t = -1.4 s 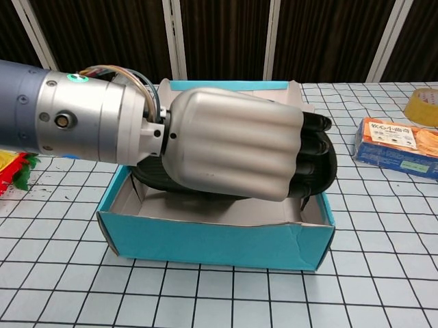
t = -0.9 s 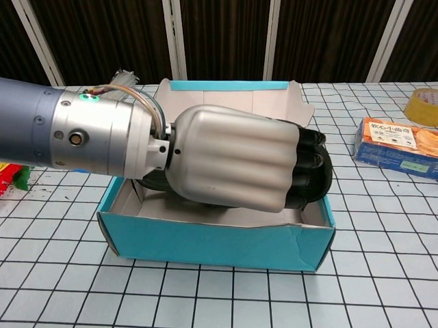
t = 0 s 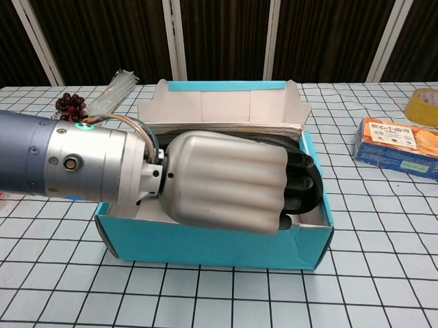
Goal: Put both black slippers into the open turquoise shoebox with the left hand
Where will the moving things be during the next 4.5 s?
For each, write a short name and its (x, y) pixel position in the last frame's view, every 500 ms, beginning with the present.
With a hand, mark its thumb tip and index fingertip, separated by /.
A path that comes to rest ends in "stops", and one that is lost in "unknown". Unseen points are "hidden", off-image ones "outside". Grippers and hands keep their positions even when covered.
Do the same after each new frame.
black slipper: (227, 179) (220, 181) (218, 184) (212, 189) (204, 199) (205, 195) (206, 190) stops
black slipper: (220, 158) (209, 159) (206, 159) (204, 159) (199, 162) stops
open turquoise shoebox: (218, 181) (209, 180) (208, 180) (205, 182) (198, 185) (200, 183) (202, 183) (203, 186) stops
silver robot hand: (216, 197)/(296, 164) (213, 198)/(288, 164) (217, 200)/(287, 164) (211, 205)/(280, 169) (205, 215)/(270, 178) (206, 214)/(277, 172) (204, 214)/(289, 152) (195, 181)/(281, 91) outside outside

